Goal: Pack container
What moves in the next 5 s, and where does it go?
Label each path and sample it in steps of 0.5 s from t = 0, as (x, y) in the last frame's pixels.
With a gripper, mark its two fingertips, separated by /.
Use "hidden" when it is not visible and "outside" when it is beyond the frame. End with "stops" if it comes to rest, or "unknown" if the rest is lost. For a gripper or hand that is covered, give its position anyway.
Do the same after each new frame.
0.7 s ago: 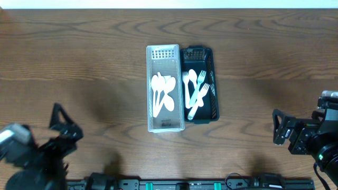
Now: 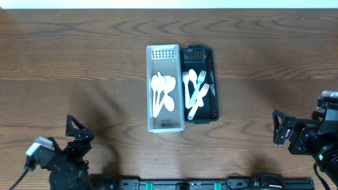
robot's left gripper: (52, 138)/(71, 117) (68, 135)/(86, 115) (70, 134)/(88, 115) stops
robot's right gripper: (274, 111)/(312, 114) (274, 111)/(312, 114) (274, 111)/(312, 114) (274, 111)/(312, 114) (274, 111)/(312, 114) (278, 109)/(318, 111) (259, 109)/(292, 108) (248, 119)/(277, 118) (246, 121)/(274, 120) (243, 123)/(271, 122) (242, 124)/(269, 123)

